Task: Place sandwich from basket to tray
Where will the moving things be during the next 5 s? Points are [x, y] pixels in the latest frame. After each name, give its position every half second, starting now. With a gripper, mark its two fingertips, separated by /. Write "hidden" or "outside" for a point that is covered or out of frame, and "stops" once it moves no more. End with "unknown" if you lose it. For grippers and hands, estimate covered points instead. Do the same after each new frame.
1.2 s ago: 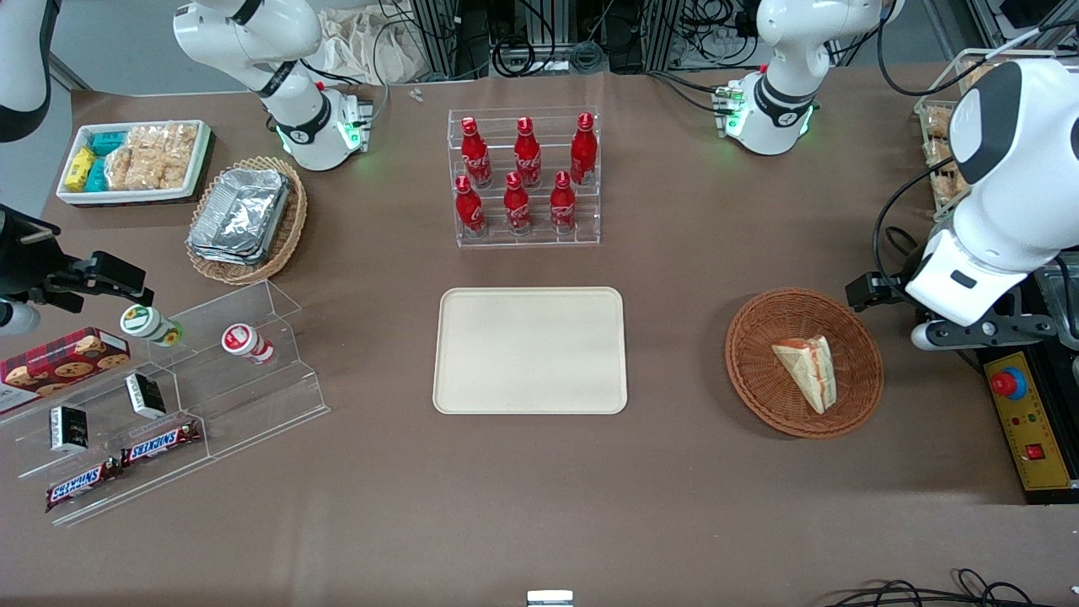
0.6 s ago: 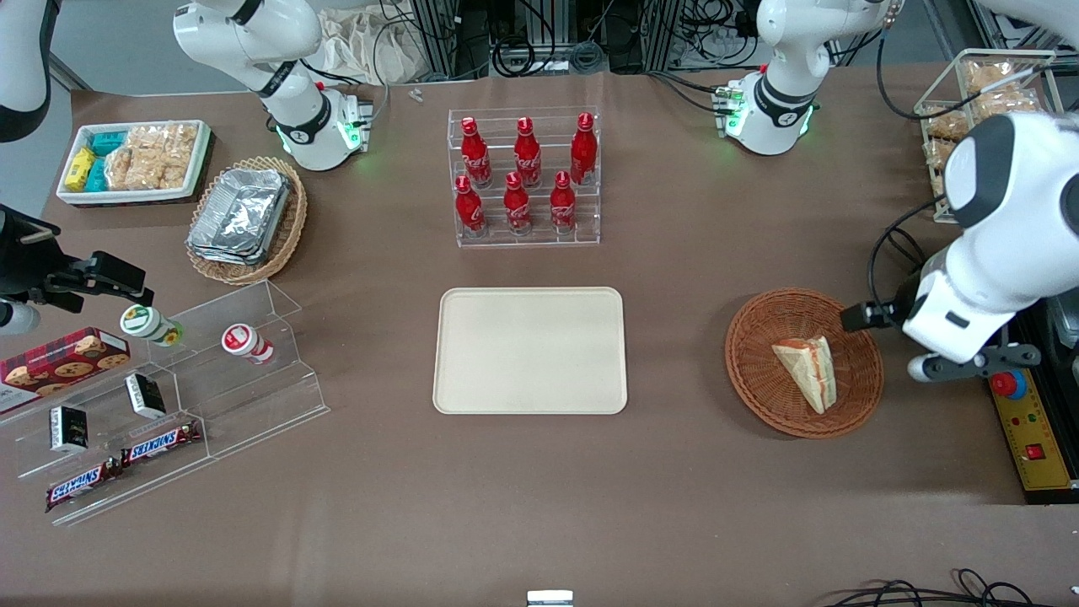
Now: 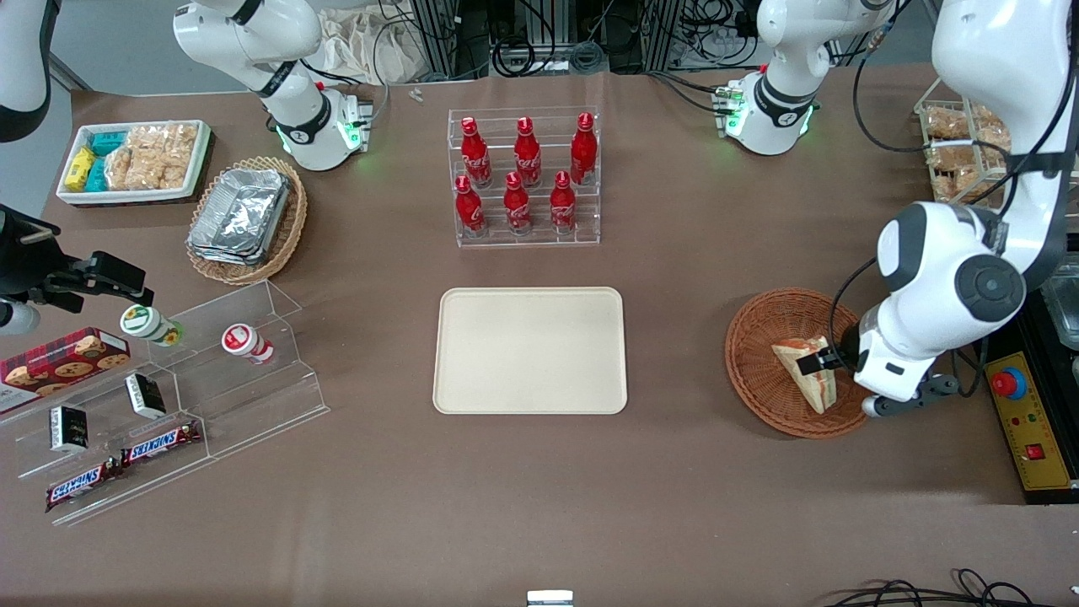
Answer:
triangular sandwich: [809, 368] [809, 368] [809, 368] [805, 371] [786, 367] [736, 349] [685, 331] hidden hidden hidden hidden
gripper: [807, 376]/[852, 359] [805, 376]/[848, 359] [793, 382]/[832, 362] [795, 386]/[814, 371] [794, 379]/[804, 371] [789, 346]/[799, 341] [700, 320]/[711, 317] [632, 325]/[643, 324] [597, 349]/[607, 349] [587, 350]/[600, 350] [578, 359]/[622, 358]

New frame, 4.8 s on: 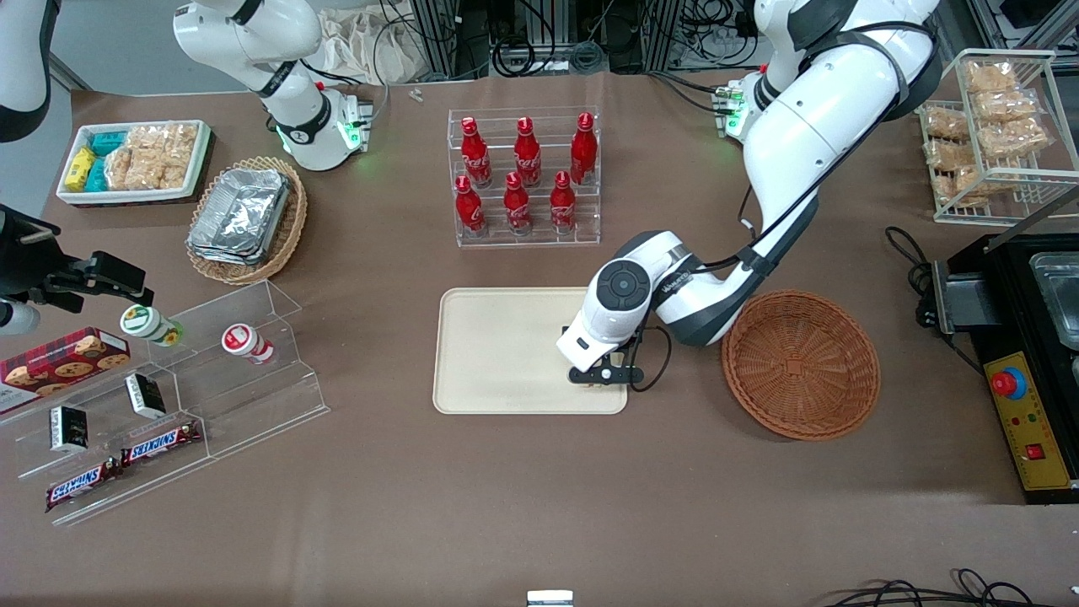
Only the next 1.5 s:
gripper: [579, 352]/[610, 352] [621, 379]/[672, 368] [758, 360]/[815, 342] [837, 305]/[903, 300]

